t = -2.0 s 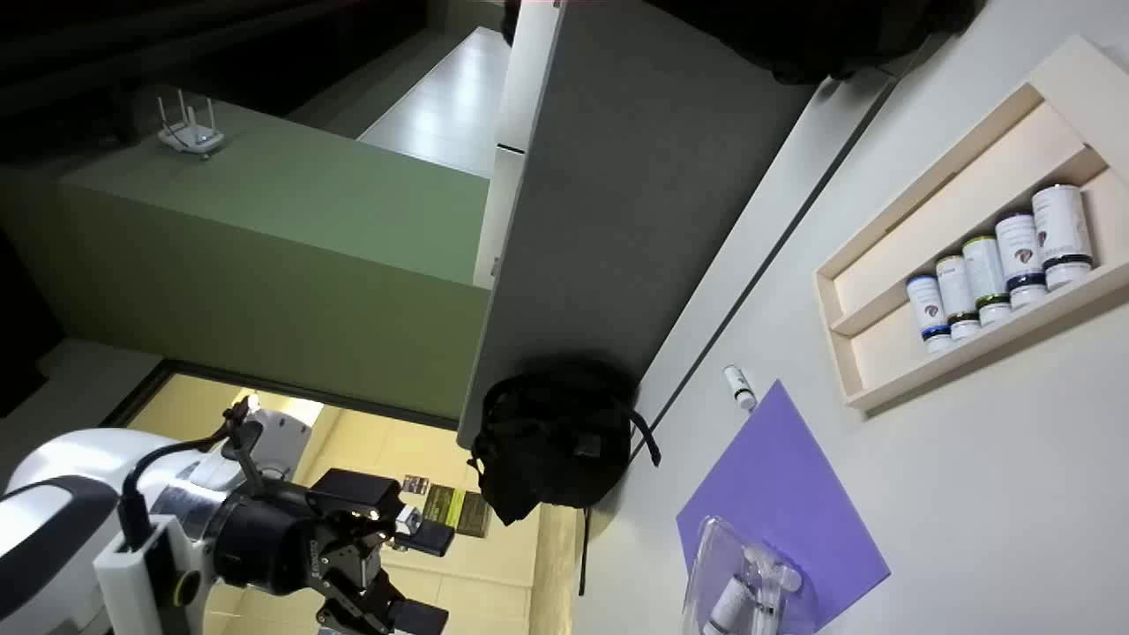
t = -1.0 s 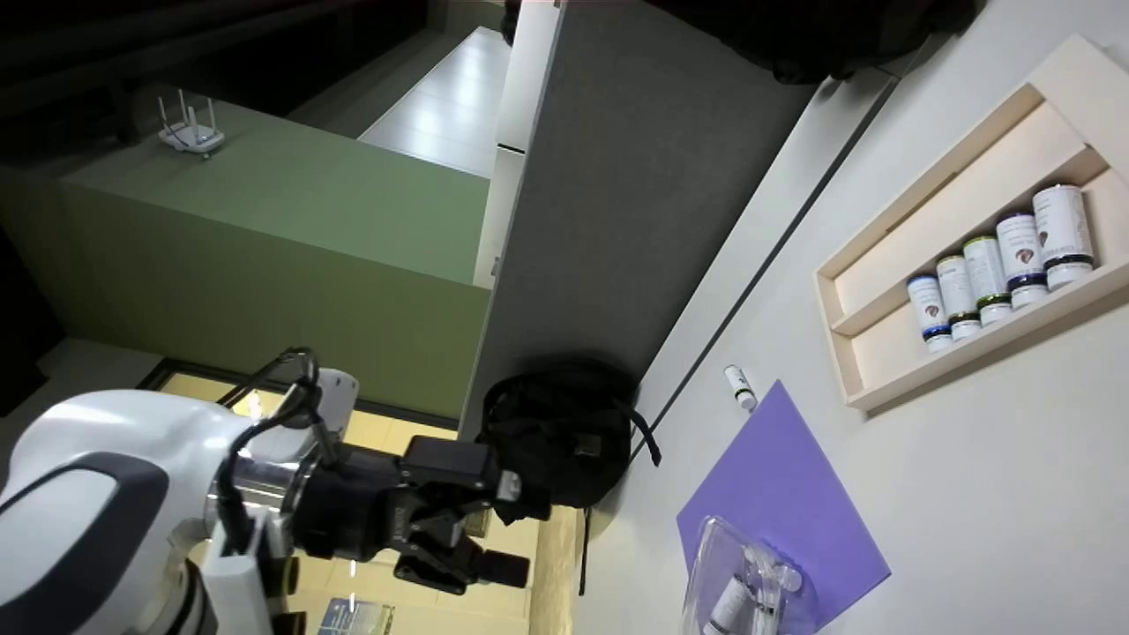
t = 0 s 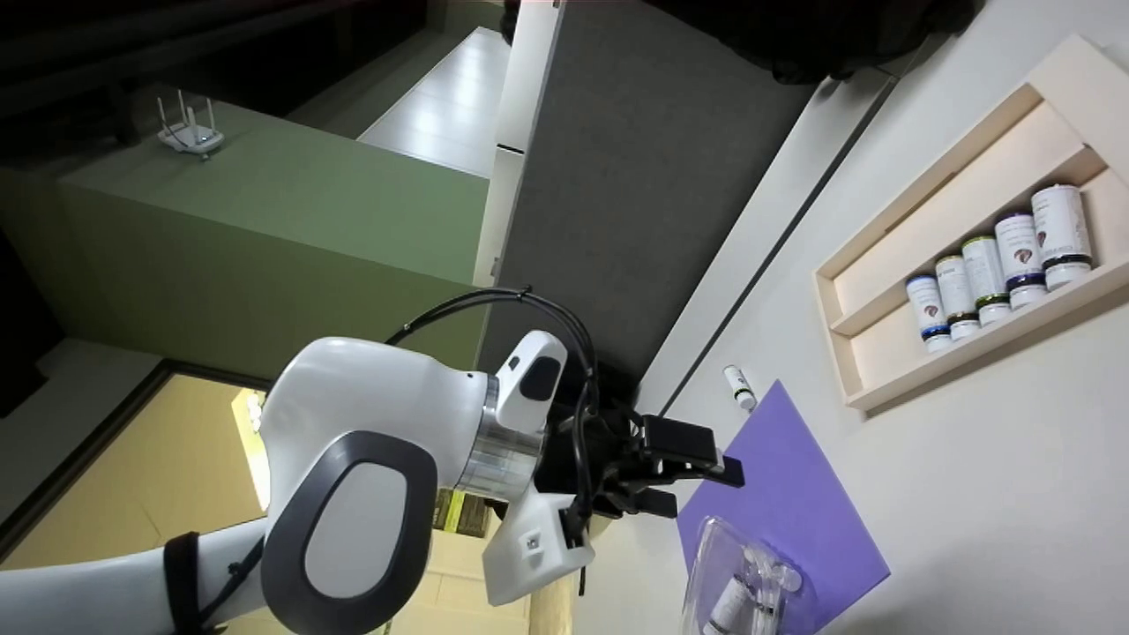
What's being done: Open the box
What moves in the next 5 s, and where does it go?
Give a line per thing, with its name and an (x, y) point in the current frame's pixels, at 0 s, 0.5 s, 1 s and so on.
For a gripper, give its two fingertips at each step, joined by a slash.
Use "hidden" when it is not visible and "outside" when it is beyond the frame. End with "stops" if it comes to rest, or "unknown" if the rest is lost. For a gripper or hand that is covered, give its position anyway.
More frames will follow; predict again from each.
gripper: (736, 471)/(677, 504) (765, 474)/(693, 502) (781, 494)/(697, 517) (814, 507)/(725, 523) (805, 519)/(718, 536) (794, 548)/(707, 564) (792, 554)/(704, 573) (786, 549)/(699, 570) (776, 542)/(688, 558) (779, 537)/(691, 547) (779, 547)/(691, 554)

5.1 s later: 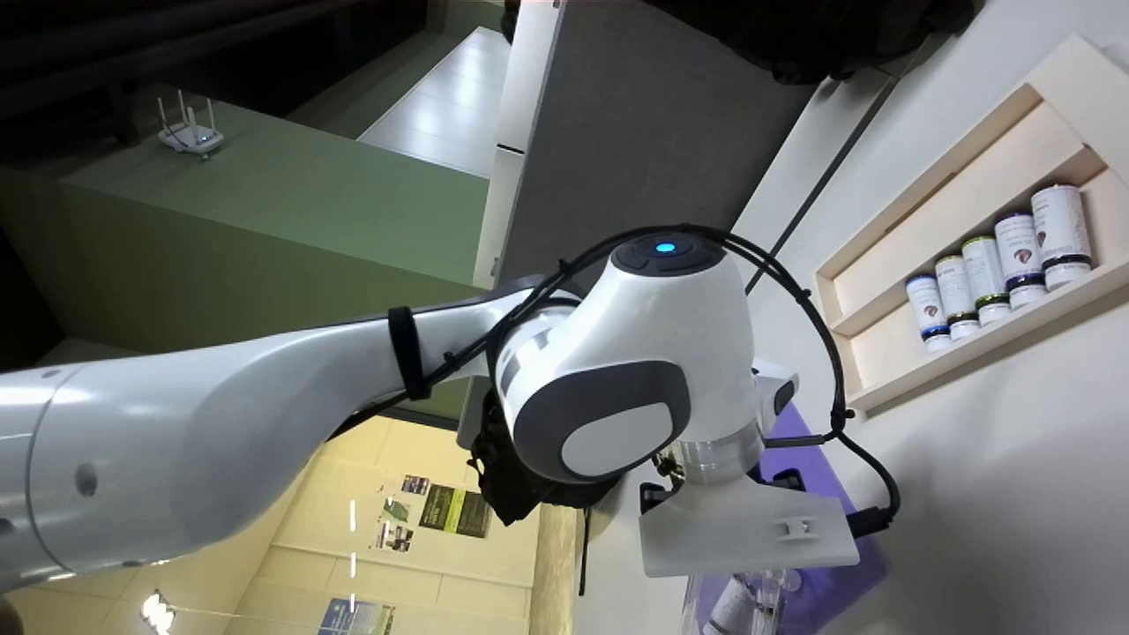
clear plastic box with hinged lid: (750, 594) (750, 594) (749, 592) (747, 591) (745, 591) (742, 590) (740, 589) (729, 589) (719, 589) (711, 589) (704, 579)
gripper: (780, 549)/(691, 556) (773, 550)/(686, 556) (751, 552)/(666, 557) (732, 548)/(649, 551) (714, 530)/(635, 534) (705, 527)/(629, 528) (697, 527)/(622, 525) (684, 534)/(612, 532) (666, 541)/(597, 543) (648, 538)/(581, 544) (637, 533)/(571, 542)

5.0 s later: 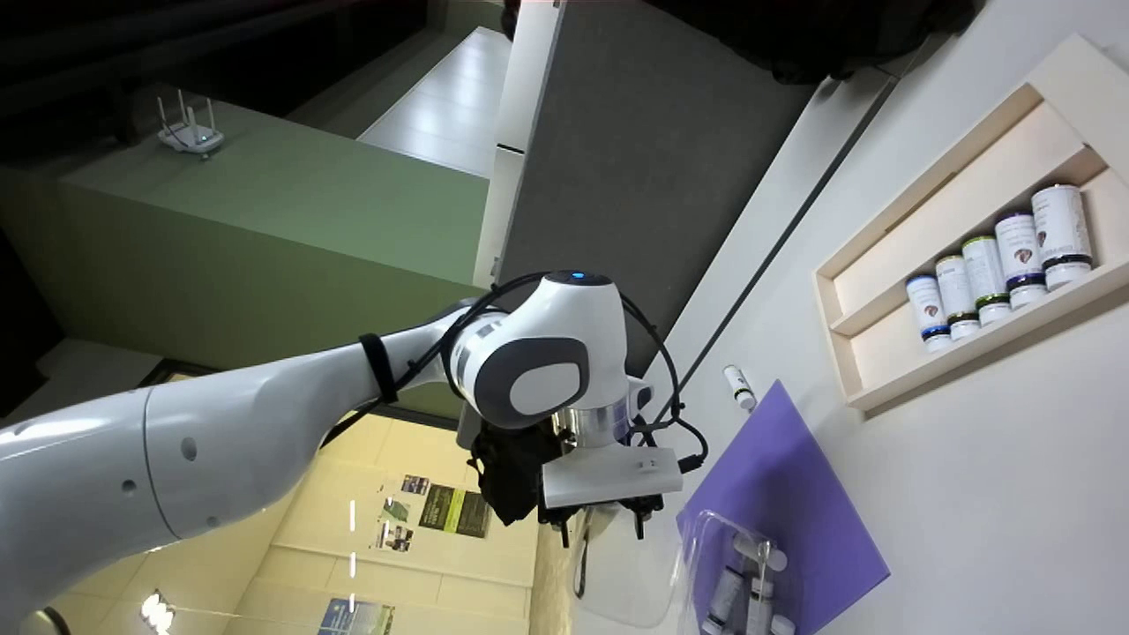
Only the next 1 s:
clear plastic box with hinged lid: (704, 579) (730, 580) (730, 580)
gripper: (637, 533)/(571, 542) (630, 515)/(563, 526) (648, 478)/(586, 501)

